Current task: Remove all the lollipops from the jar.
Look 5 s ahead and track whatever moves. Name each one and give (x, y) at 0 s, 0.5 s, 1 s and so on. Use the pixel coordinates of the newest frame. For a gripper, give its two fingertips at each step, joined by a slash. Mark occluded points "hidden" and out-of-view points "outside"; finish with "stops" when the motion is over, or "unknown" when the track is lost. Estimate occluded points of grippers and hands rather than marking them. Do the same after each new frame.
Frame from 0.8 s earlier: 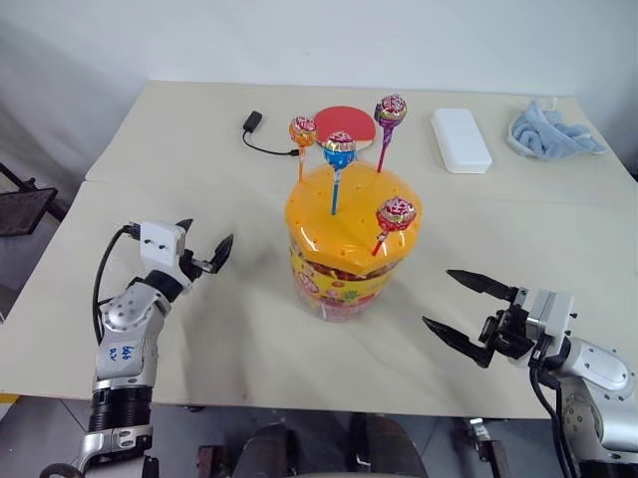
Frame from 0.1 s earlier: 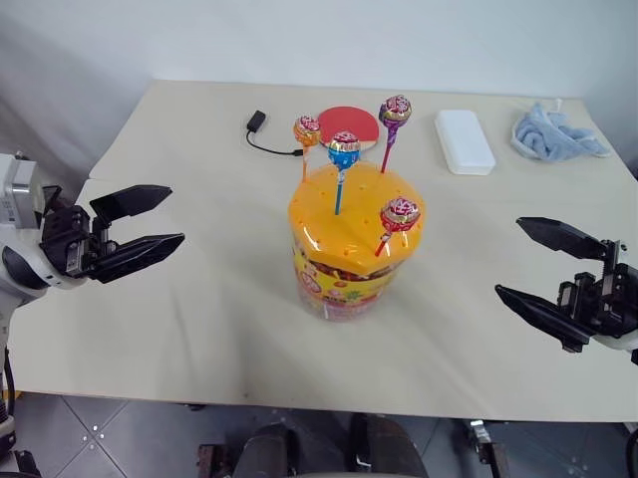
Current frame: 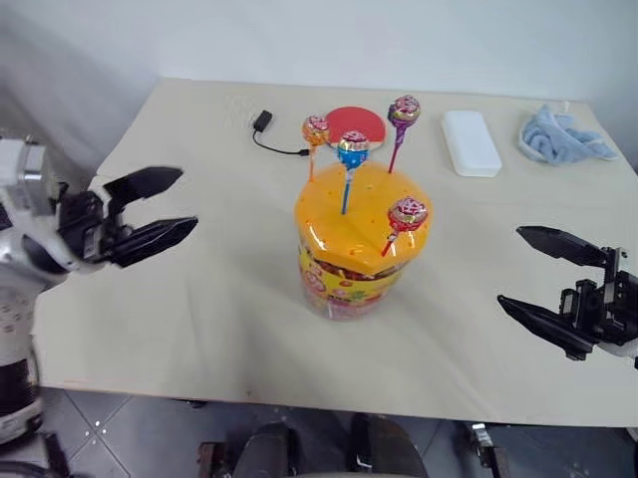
orange lollipop: (315, 141) (319, 140) (273, 108) (176, 214) (139, 295) (172, 296) (189, 298) stops
blue lollipop: (351, 163) (355, 163) (350, 163) (355, 164) (351, 164) (354, 164) (358, 162) (358, 162) (261, 94) (154, 175) (123, 300)
left gripper: (183, 171)/(198, 219) (278, 151)/(292, 180) (275, 111)/(285, 121) (181, 214)/(187, 217) (138, 304)/(147, 307) (128, 248)/(139, 267) (247, 174)/(248, 223) (354, 161)/(353, 197) (274, 101)/(279, 112) (163, 181)/(169, 184) (125, 306)/(133, 307)
right gripper: (515, 229)/(497, 297) (554, 201)/(529, 271) (543, 198)/(525, 269) (500, 223)/(493, 295) (477, 258)/(477, 329) (518, 238)/(512, 309) (566, 206)/(549, 287) (563, 206)/(541, 290) (541, 202)/(523, 283) (496, 215)/(490, 289) (458, 234)/(460, 303)

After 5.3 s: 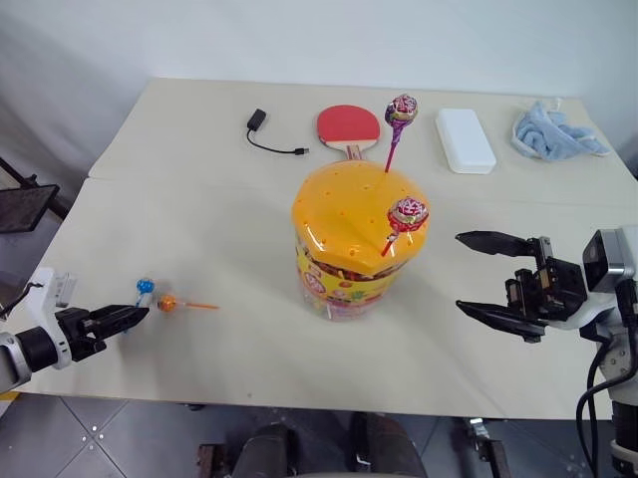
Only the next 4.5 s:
blue lollipop: (140, 298) (124, 298) (133, 302) stops
red lollipop: (406, 220) (409, 219) (403, 219) (437, 202) (558, 161) (540, 277) (511, 261) (488, 248) stops
purple lollipop: (399, 122) (403, 122) (397, 122) (402, 122) (408, 123) (403, 121) (402, 121) (399, 119) (493, 101) (587, 82)
left gripper: (140, 307)/(150, 310) (97, 246)/(118, 277) (203, 216)/(212, 265) (214, 215)/(220, 264) (233, 224)/(235, 275) (241, 232)/(243, 283) (232, 221)/(236, 271) (225, 211)/(231, 259) (233, 215)/(237, 265) (240, 218)/(242, 271)
right gripper: (455, 236)/(456, 303) (467, 231)/(467, 299) (401, 199)/(389, 272) (403, 219)/(401, 231) (529, 181)/(527, 186) (529, 274)/(525, 282) (464, 190)/(450, 218) (399, 127)/(374, 166) (479, 122)/(465, 143) (559, 116)/(556, 121)

